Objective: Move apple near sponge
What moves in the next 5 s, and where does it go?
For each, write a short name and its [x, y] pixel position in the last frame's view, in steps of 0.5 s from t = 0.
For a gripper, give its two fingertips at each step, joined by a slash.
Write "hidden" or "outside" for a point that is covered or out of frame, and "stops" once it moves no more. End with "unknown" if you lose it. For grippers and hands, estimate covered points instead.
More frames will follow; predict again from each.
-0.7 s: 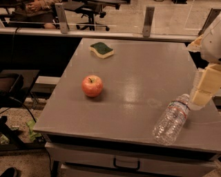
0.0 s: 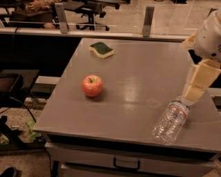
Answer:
red apple: [93, 86] [93, 86] [93, 86] [93, 86] [93, 86] [93, 86] [93, 86] [98, 77] [103, 69] [107, 62] [109, 59]
robot gripper: [186, 103]/[184, 92] [159, 95]/[157, 85] [132, 93]/[131, 84] [110, 96]/[109, 85] [95, 101]/[96, 86] [93, 98]/[94, 85] [91, 96]/[93, 83] [95, 86]/[97, 75] [100, 77]/[101, 67] [103, 69]/[104, 60] [105, 66]/[105, 57]

